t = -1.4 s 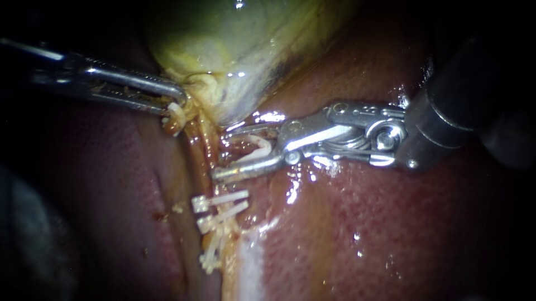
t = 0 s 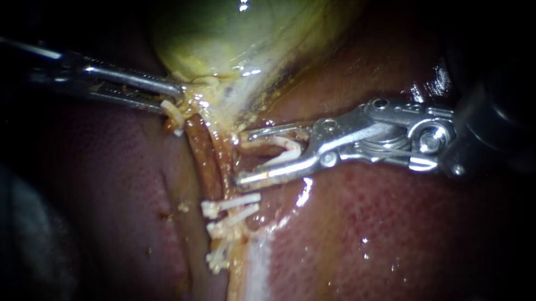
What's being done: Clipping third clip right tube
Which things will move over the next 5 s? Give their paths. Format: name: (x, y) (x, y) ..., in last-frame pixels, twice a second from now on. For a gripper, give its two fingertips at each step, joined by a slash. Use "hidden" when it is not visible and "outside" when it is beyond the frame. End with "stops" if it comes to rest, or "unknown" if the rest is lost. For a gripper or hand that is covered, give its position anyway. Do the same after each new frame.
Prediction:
white surgical clip: (274, 156) (278, 158) (281, 162) (283, 176) (282, 189) (270, 177) (258, 165) (249, 164) (233, 163) (221, 157) (216, 143)
thin tan tissue tube: (234, 212) (234, 212) (234, 213) (235, 213) (236, 212) (236, 212) (236, 212) (236, 212) (236, 212) (235, 209) (233, 201)
right gripper: (242, 136)/(235, 181) (238, 142)/(240, 187) (239, 146)/(244, 191) (244, 159)/(244, 205) (243, 176)/(246, 222) (238, 163)/(234, 204) (233, 151)/(223, 187) (224, 151)/(213, 188) (206, 152)/(195, 185) (190, 146)/(182, 178) (180, 134)/(174, 164)

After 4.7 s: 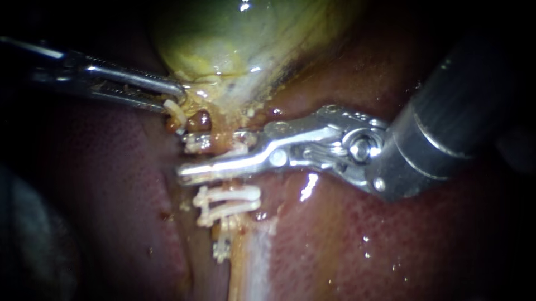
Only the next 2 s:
white surgical clip: (218, 153) (214, 137) (209, 120) (211, 110) (214, 109)
thin tan tissue tube: (234, 207) (232, 196) (233, 193) stops
right gripper: (184, 142)/(178, 174) (177, 128)/(171, 157) (175, 114)/(169, 131) (177, 108)/(173, 112) (180, 107)/(178, 111)

